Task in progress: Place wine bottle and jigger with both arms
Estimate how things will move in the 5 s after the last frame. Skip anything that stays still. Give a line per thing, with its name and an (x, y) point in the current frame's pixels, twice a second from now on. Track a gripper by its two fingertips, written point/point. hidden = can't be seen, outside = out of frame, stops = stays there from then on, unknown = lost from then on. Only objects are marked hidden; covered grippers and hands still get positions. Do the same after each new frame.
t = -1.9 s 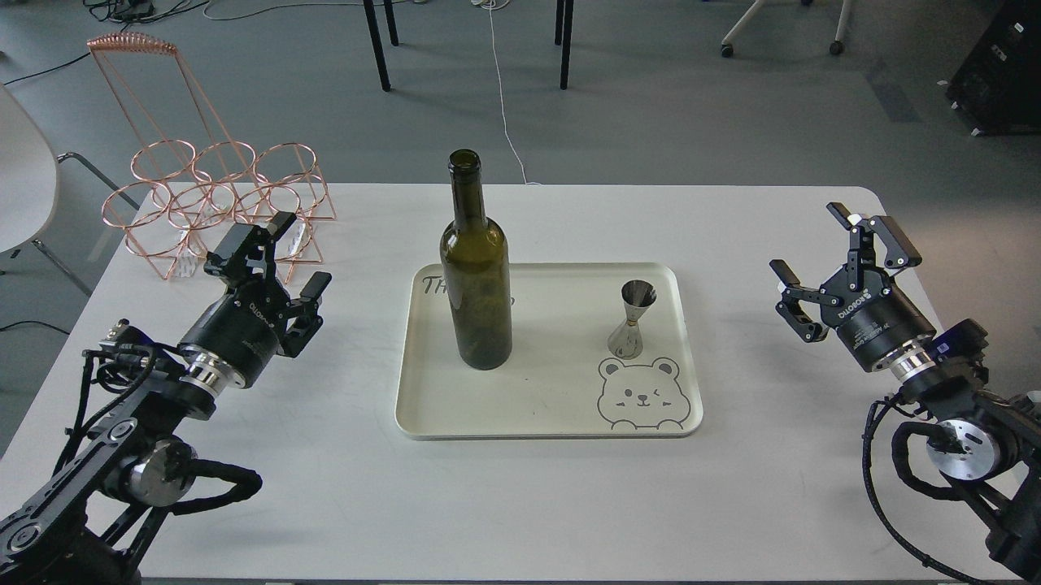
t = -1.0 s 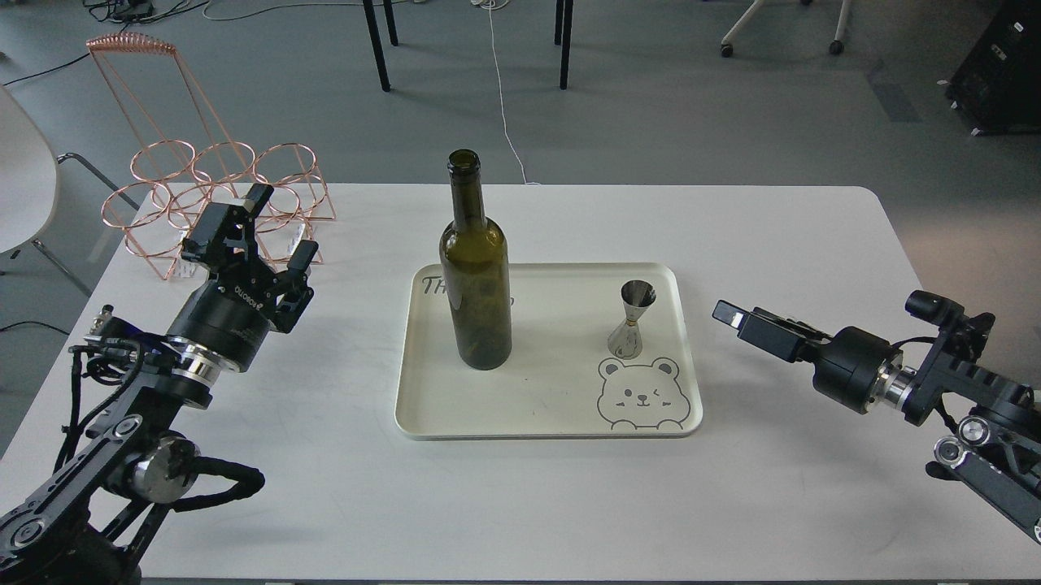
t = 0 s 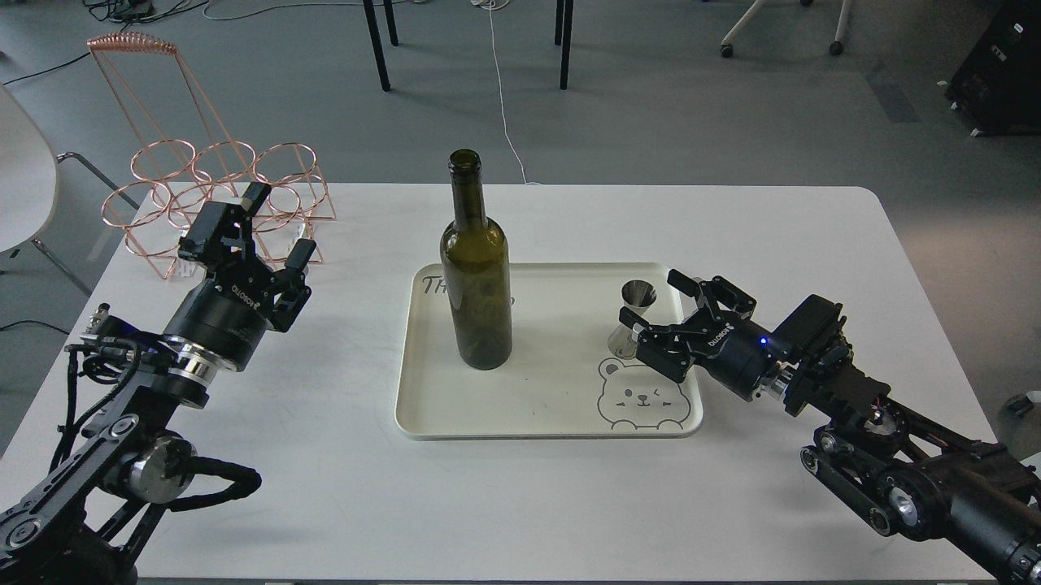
steel jigger: (633, 318) (633, 318) (659, 290) (684, 261) (783, 286) (815, 304) (817, 314) stops
robot's left gripper: (267, 188)/(314, 240) (266, 187)/(313, 239) (264, 187)/(311, 239) (264, 187)/(311, 239) (265, 187)/(313, 239) (267, 186)/(314, 239) (268, 187)/(315, 239) (268, 188)/(315, 240) (269, 188)/(315, 240) (255, 175)/(305, 227) (311, 175)/(318, 204)
robot's right gripper: (623, 311)/(666, 277) (600, 315)/(629, 292) (599, 311)/(611, 301) (640, 251)/(653, 242) (763, 263)/(777, 256) (802, 290)/(818, 284) (793, 298)/(812, 291) (779, 309)/(831, 287) (849, 370)/(903, 345) (832, 201)/(839, 236) (792, 124)/(752, 184)

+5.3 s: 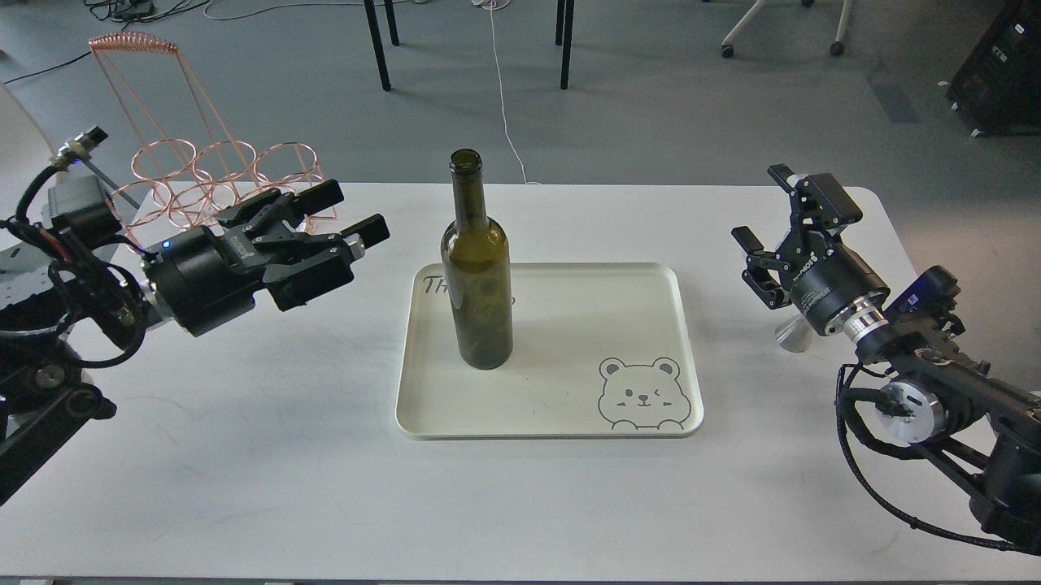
dark green wine bottle: (477, 273) (477, 273) (477, 273) (446, 224) (389, 132) (296, 87) (224, 101) (213, 115) (224, 116) (231, 118) (234, 131)
robot's left gripper: (392, 227)/(353, 196) (475, 225)/(434, 179) (525, 218)/(491, 180) (517, 197)/(514, 194) (473, 36)/(469, 32) outside outside outside outside outside (235, 10)/(231, 9)

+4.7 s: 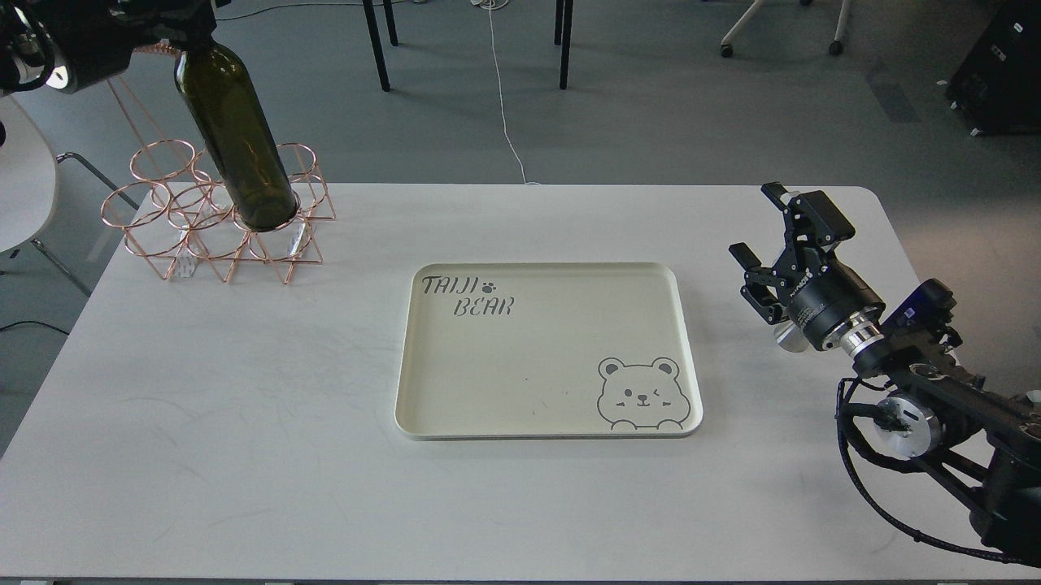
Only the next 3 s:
dark green wine bottle: (231, 120) (237, 141) (250, 171) (257, 184) stops
robot's left gripper: outside (231, 22)/(225, 21) (246, 65)/(238, 63) (261, 86)/(235, 80) (269, 87)/(215, 77) (241, 90)/(185, 78) (239, 127)/(196, 128)

